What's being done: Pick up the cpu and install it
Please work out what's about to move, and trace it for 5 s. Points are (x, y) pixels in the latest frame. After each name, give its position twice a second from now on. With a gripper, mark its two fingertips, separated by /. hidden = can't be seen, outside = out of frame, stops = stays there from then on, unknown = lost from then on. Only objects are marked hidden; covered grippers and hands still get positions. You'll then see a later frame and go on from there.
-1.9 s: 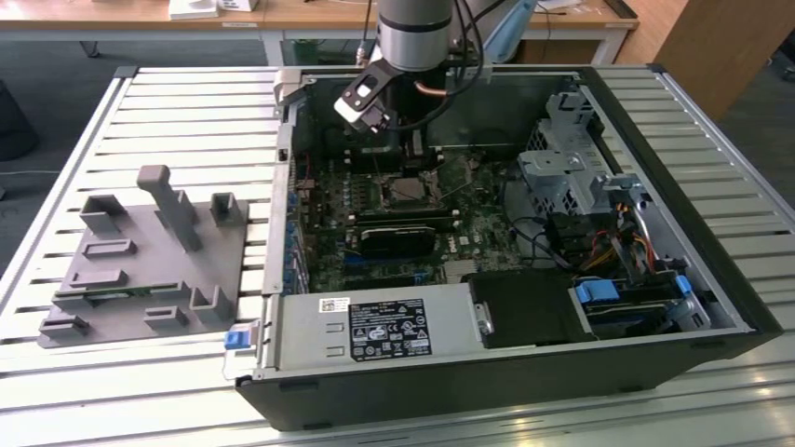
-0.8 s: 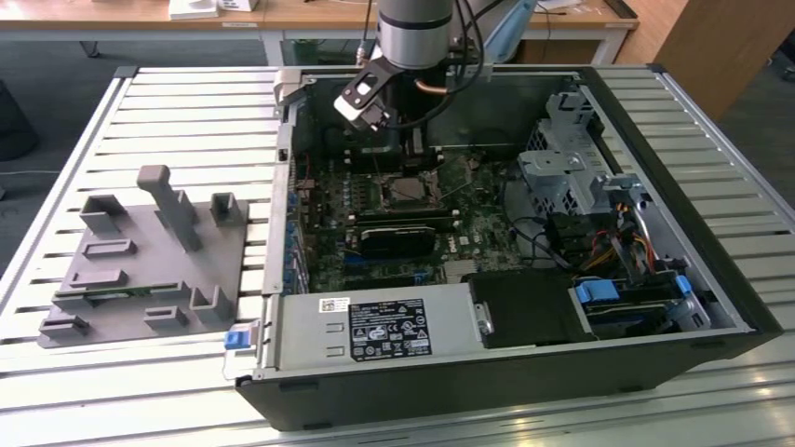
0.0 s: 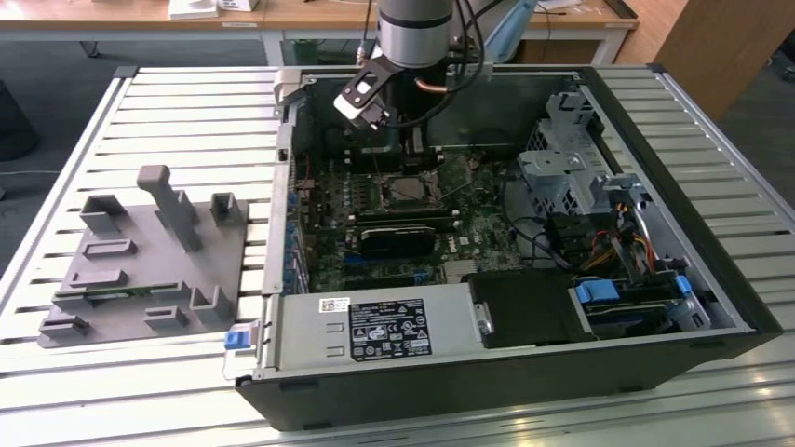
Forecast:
gripper: (410, 189)/(410, 189) (410, 189)/(410, 188) (410, 187)/(410, 187) (410, 184)/(410, 184) (411, 179)/(411, 179) (411, 174)/(411, 174) (412, 168)/(412, 168) (412, 169)/(412, 168) (414, 172)/(414, 172) (427, 171)/(427, 171) (433, 172)/(433, 171)

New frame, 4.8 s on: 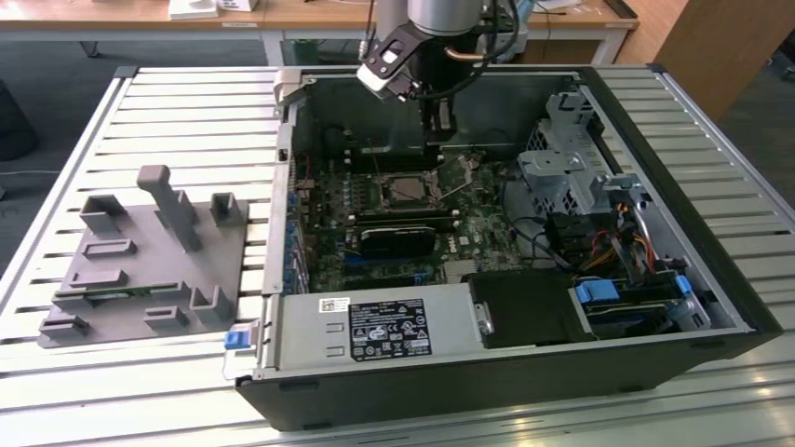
gripper: (430, 170)/(430, 170) (435, 174)/(435, 173) (439, 175)/(438, 174) (442, 175)/(442, 174) (448, 175)/(447, 174) (453, 174)/(453, 174) (459, 174)/(459, 174) (463, 174)/(463, 173) (466, 173)/(466, 173) (471, 173)/(471, 173) (478, 173)/(477, 173)

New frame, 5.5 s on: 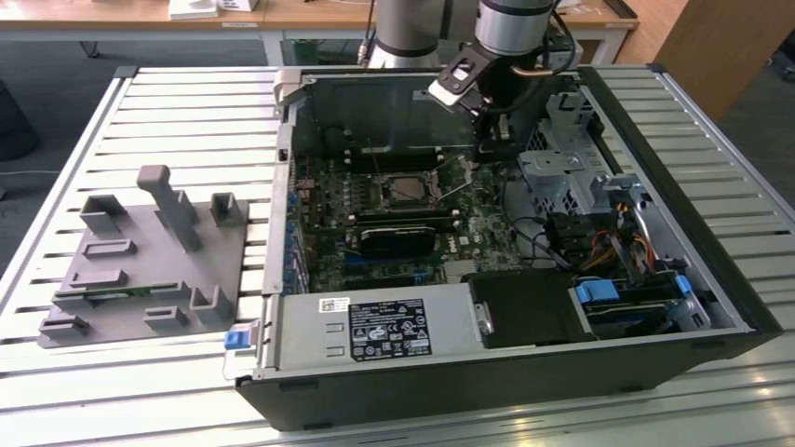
metal CPU socket load plate: (451, 178) (451, 178) (451, 178) (450, 177) (448, 176) (444, 174) (440, 173) (436, 172) (420, 175) (411, 183) (407, 189)
gripper: (481, 174)/(481, 173) (481, 177)/(481, 176) (480, 180)/(480, 180) (480, 180)/(480, 180) (477, 178)/(477, 178) (469, 177)/(469, 177) (461, 179)/(461, 179) (450, 180)/(450, 180) (440, 181)/(440, 181) (433, 182)/(433, 182) (426, 184)/(425, 184)

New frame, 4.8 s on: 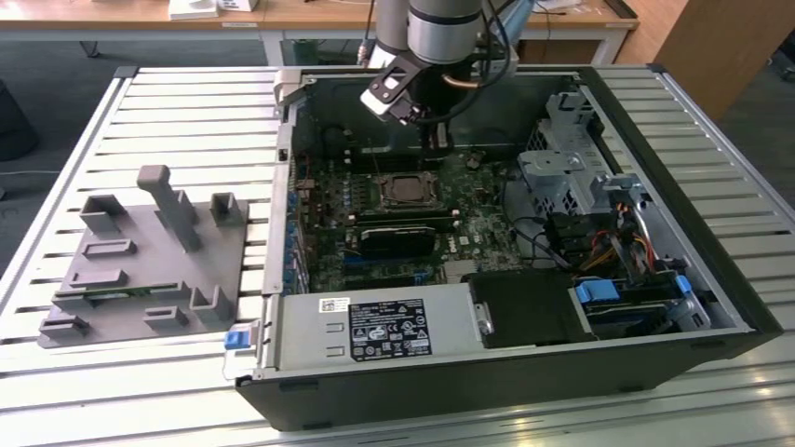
gripper: (428, 183)/(428, 183) (423, 184)/(423, 184) (420, 185)/(420, 185) (416, 185)/(416, 185) (410, 186)/(410, 186) stops

